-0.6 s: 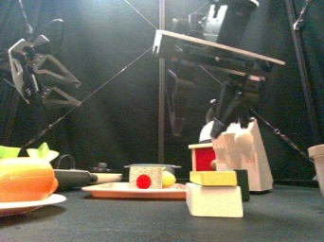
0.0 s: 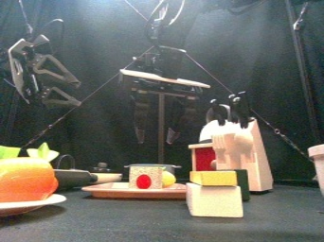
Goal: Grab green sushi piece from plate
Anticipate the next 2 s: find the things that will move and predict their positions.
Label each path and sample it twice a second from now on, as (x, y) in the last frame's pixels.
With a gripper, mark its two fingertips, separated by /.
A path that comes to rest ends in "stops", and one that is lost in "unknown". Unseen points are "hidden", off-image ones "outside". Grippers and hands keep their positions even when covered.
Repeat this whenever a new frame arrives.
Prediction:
right gripper: (141, 143)/(170, 143) (139, 161)/(170, 162) (136, 170)/(166, 172) (138, 176)/(167, 179) (141, 177)/(165, 179)

